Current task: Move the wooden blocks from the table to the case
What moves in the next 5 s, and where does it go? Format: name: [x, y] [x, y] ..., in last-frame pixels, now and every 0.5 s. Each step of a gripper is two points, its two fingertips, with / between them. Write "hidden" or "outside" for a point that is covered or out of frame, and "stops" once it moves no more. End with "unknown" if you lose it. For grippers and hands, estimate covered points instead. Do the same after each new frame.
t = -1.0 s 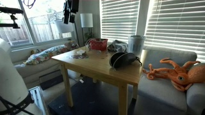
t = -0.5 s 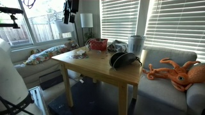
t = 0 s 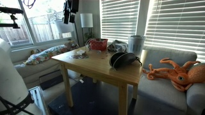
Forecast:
gripper: [71, 23]/[66, 24] [71, 23]/[64, 24] [68, 28]/[56, 29] [77, 39]/[65, 41] [81, 41]/[68, 44] [84, 42]/[72, 45] [82, 47]/[71, 49] [81, 50]/[71, 52] [84, 48]/[74, 51] [86, 50]/[77, 53] [85, 52]/[79, 54]

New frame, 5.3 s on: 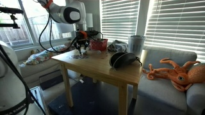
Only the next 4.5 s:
pale wooden blocks: [83, 52] [83, 50] [89, 46] [101, 45] [111, 48] [114, 51] [117, 53] [119, 53] hidden hidden
gripper: [85, 52]/[80, 53] [85, 51]/[80, 52] [91, 45]/[85, 45] [105, 45]/[99, 45] [116, 47]/[110, 47] [119, 52]/[114, 52] [122, 52]/[117, 52] [126, 52]/[119, 52] [128, 45]/[116, 46] [113, 37]/[102, 40]

